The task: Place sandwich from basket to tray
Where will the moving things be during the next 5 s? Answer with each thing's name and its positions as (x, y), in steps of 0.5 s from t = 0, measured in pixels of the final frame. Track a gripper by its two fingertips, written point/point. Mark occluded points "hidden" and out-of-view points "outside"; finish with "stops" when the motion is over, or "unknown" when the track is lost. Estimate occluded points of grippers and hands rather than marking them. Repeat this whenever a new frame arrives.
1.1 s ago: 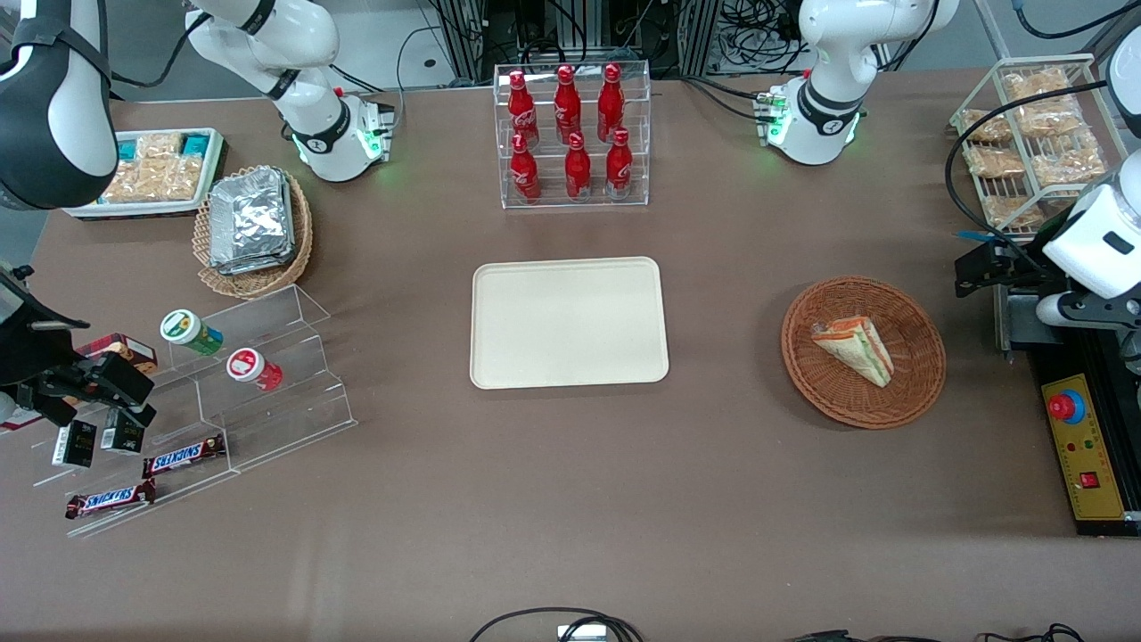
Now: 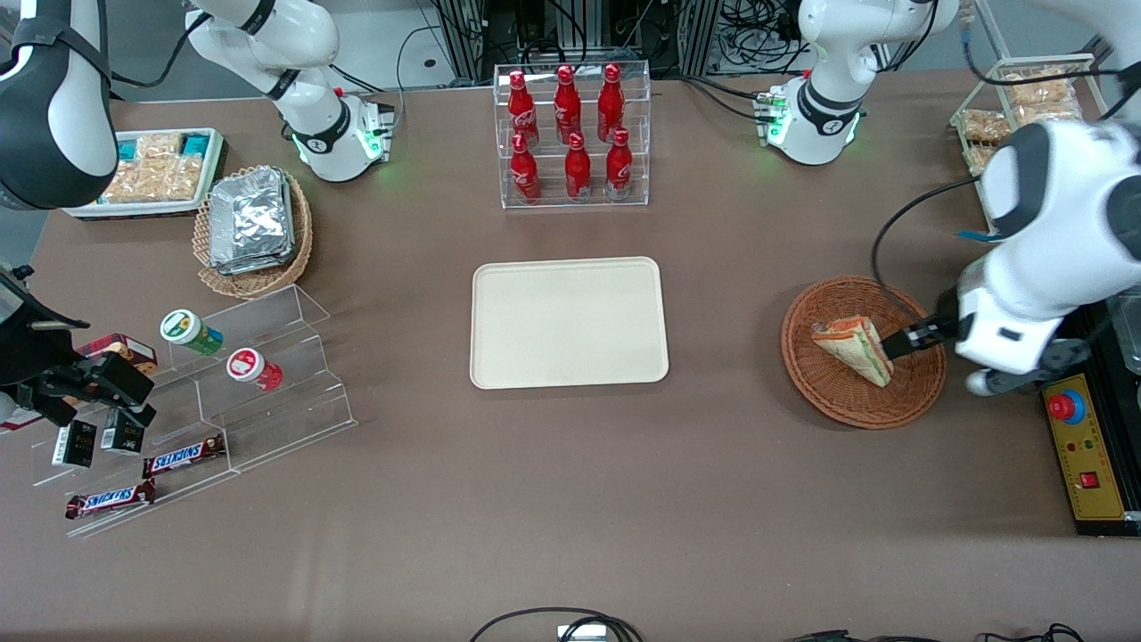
wrapped triangular sandwich: (854, 348) (854, 348) (854, 348) (854, 348) (854, 348) (852, 346) (851, 344) (836, 335) (774, 332) (706, 328) (642, 324)
gripper: (890, 354)/(944, 332) (856, 364)/(900, 336) (848, 363)/(885, 333) (852, 360)/(885, 330) (847, 358)/(877, 328) (847, 353)/(861, 339) (846, 345)/(853, 339) (832, 325)/(839, 320) (762, 312)/(771, 310) (688, 303)/(698, 303) (634, 301)/(642, 302)

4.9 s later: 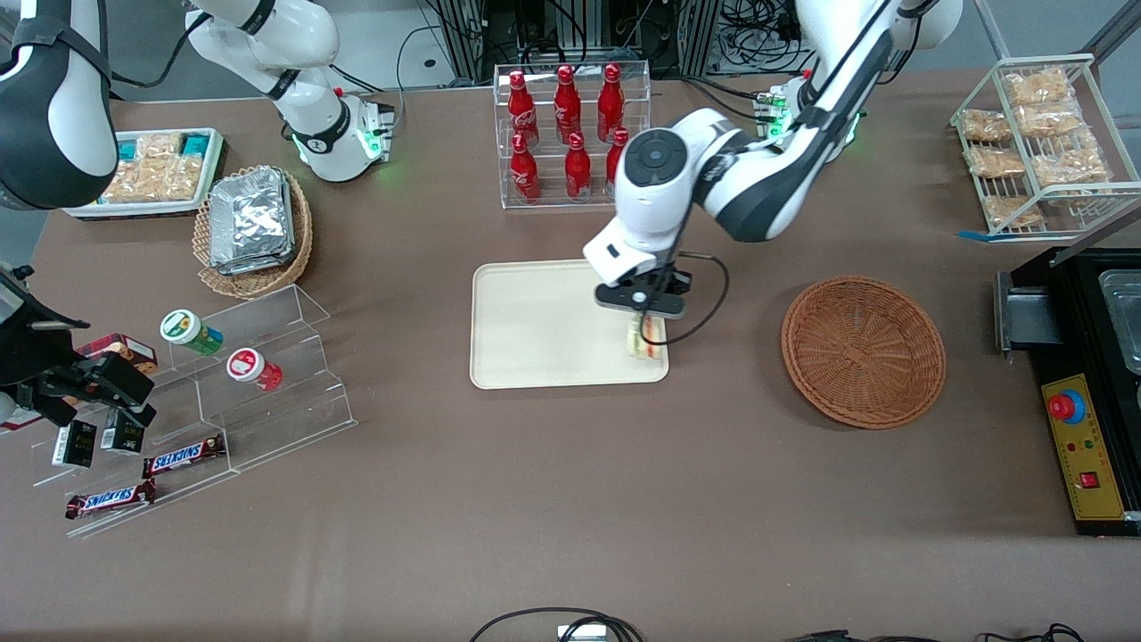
wrapped triangular sandwich: (647, 325) (620, 320) stops
gripper: (641, 302)/(650, 303) (616, 304)/(624, 306) (612, 304)/(620, 306) (608, 303)/(627, 306) (591, 308)/(638, 309) (629, 353)/(683, 341) (765, 398)/(819, 373) (841, 397)/(900, 371) (924, 379)/(990, 359) (997, 320)/(1072, 310) (986, 258)/(1068, 263)

